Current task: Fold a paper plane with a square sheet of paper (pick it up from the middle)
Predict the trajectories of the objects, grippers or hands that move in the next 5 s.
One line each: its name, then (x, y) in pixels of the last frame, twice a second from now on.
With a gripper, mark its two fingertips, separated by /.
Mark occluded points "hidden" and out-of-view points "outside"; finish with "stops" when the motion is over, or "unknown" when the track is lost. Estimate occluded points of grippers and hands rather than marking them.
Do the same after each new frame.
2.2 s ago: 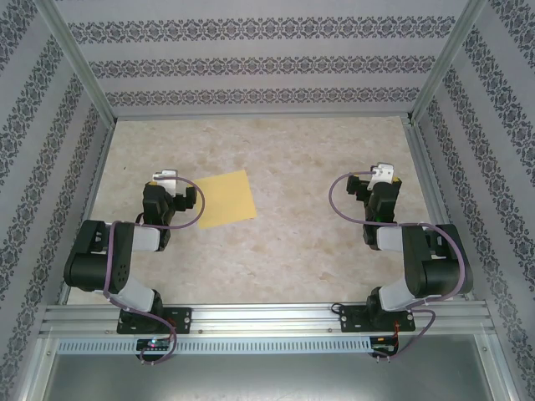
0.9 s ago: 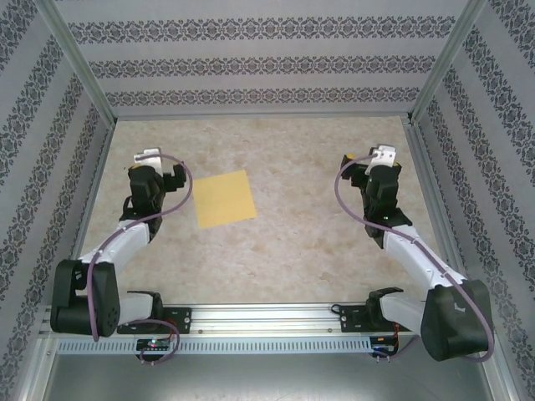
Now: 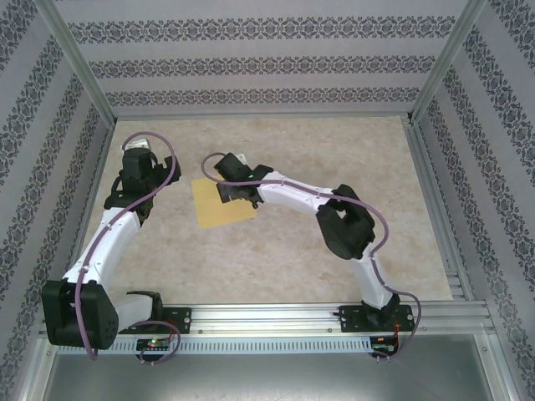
yellow square sheet of paper: (224, 199) (235, 208) (253, 224) (266, 237) (268, 239) (268, 239) (268, 239) (268, 239) (268, 239) (267, 239) (255, 235)
robot's left gripper: (139, 172)/(170, 162) (128, 175)/(159, 164) (131, 176)/(162, 165) (138, 175)/(168, 165) (139, 176)/(169, 166) (140, 177)/(170, 167) (140, 177)/(170, 167) (140, 177)/(170, 167) (143, 177)/(173, 168) (144, 177)/(173, 168) (149, 178)/(178, 167)
robot's right gripper: (228, 190)/(255, 182) (229, 204)/(253, 193) (244, 219)/(269, 208) (275, 244)/(302, 233) (257, 236)/(286, 229) (256, 240)/(284, 234) (257, 240)/(278, 236) (257, 239)/(281, 234) (257, 242)/(283, 238) (259, 245)/(280, 242) (258, 241)/(264, 241)

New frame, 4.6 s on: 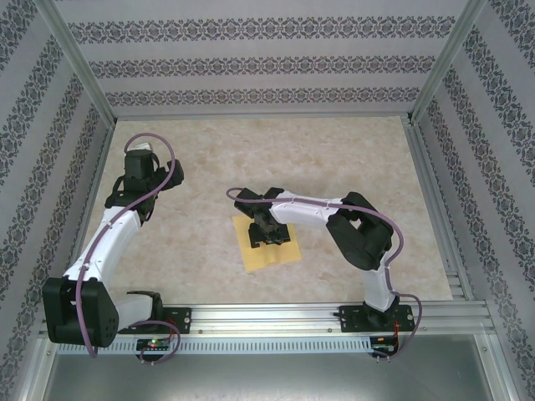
yellow square sheet of paper: (267, 240) (253, 234) (250, 224) stops
robot's left gripper: (144, 177)/(173, 168) (155, 180)/(182, 169) (184, 199)/(202, 188) (191, 200)/(208, 188) (208, 203)/(222, 195) (234, 217)/(243, 213) (241, 219)/(247, 216) (241, 219)/(247, 217) (241, 218)/(242, 218) (239, 222)/(239, 222) (234, 225)/(239, 223)
robot's right gripper: (260, 245)/(279, 242) (252, 239)/(257, 239) (244, 220)/(249, 221) (254, 224)/(267, 225) (259, 222)/(273, 223) (258, 224)/(274, 225) (258, 223)/(274, 225) (255, 219)/(271, 223) (256, 218)/(270, 222) (255, 216)/(266, 219) (258, 220)/(267, 221)

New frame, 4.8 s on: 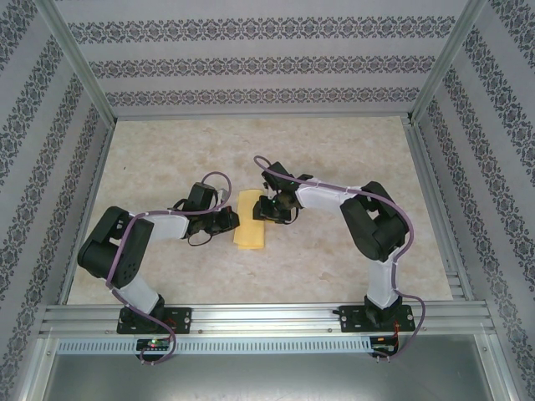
robot's left gripper: (239, 224)/(239, 223) (229, 211)/(237, 208) (228, 211)/(236, 208) (229, 212)/(235, 209) (230, 212)/(236, 209) (230, 213)/(236, 210) (230, 213)/(235, 211) (226, 213)/(232, 210) (228, 209)/(232, 206) (240, 214)/(242, 212) (243, 219)/(243, 219)

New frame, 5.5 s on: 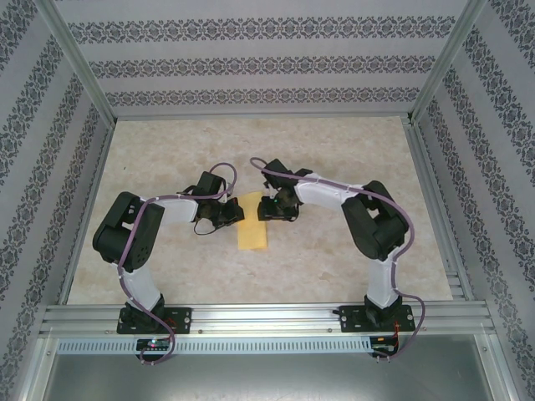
robot's right gripper: (263, 219)/(274, 219) (259, 211)/(259, 211) (253, 215)/(253, 215) (259, 217)/(259, 218) (266, 210)/(266, 210) (255, 211)/(255, 211) (268, 199)/(268, 200) (252, 201)/(252, 201) (272, 189)/(273, 189) (251, 201)/(251, 201) (259, 200)/(259, 200)

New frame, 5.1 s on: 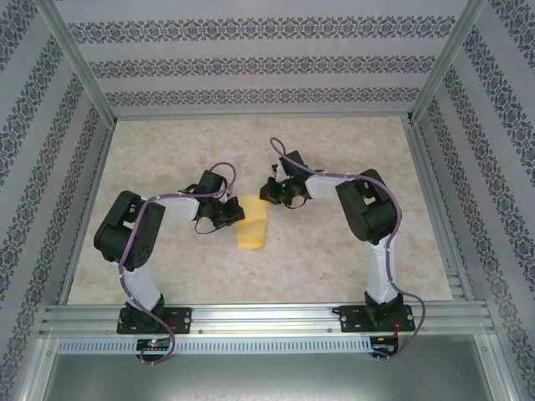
robot's left gripper: (242, 223)/(242, 222) (242, 223)/(242, 222) (242, 222)/(242, 222) (242, 222)/(242, 222) (242, 222)/(242, 222) (242, 222)/(242, 222) (243, 222)/(243, 222) (243, 222)/(243, 222) (244, 221)/(244, 221) (237, 205)/(243, 202) (224, 215)/(230, 212)
robot's right gripper: (260, 198)/(260, 198) (267, 193)/(267, 193) (257, 213)/(257, 213) (258, 224)/(258, 224) (258, 226)/(259, 226) (257, 234)/(257, 234) (264, 243)/(265, 243) (256, 235)/(256, 235) (267, 249)/(268, 249) (257, 207)/(257, 207) (253, 208)/(253, 208)

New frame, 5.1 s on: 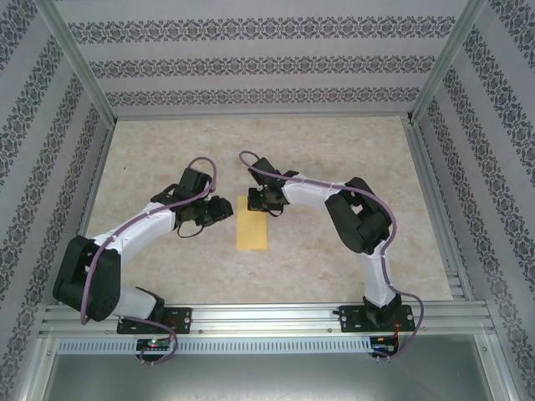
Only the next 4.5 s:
yellow square sheet of paper: (252, 222) (267, 223) (275, 222) stops
robot's left gripper: (224, 217)/(230, 213) (240, 228)/(246, 226) (265, 236)/(267, 236) (273, 238)/(273, 238) stops
robot's right gripper: (254, 207)/(255, 207) (291, 217)/(291, 217) (291, 212)/(294, 213) (282, 227)/(282, 227) (278, 229)/(278, 229) (278, 230)/(278, 230) (285, 226)/(285, 226) (303, 215)/(303, 215) (286, 229)/(286, 229) (303, 218)/(303, 218)

